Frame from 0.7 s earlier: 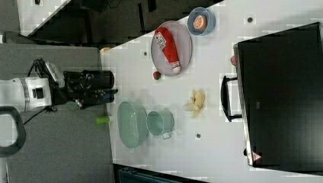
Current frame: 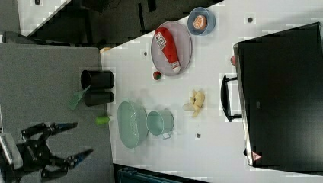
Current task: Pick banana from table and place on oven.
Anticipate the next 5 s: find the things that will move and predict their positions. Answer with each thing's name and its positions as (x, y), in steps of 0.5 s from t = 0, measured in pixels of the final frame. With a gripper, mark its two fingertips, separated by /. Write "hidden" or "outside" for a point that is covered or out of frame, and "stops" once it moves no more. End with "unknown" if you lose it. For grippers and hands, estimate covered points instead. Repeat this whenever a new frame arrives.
yellow plush peeled banana: (196, 102) (196, 102) (196, 102) (196, 102) (195, 105) (194, 101) (189, 99) (164, 99) (124, 98) (176, 98) (229, 99)
black two-finger gripper: (77, 124)/(93, 150) (110, 115)/(124, 137) (143, 105)/(156, 125) (175, 96)/(187, 112) (190, 107)/(200, 122) (189, 104)/(194, 111) (183, 102)/(184, 106) (157, 104)/(157, 109) (114, 107)/(114, 112) (167, 102)/(168, 110) (221, 98)/(223, 109)

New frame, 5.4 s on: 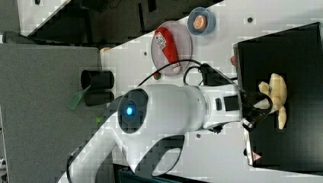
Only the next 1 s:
black two-finger gripper: (269, 94)/(271, 108) (229, 95)/(244, 112) (193, 96)/(220, 115)

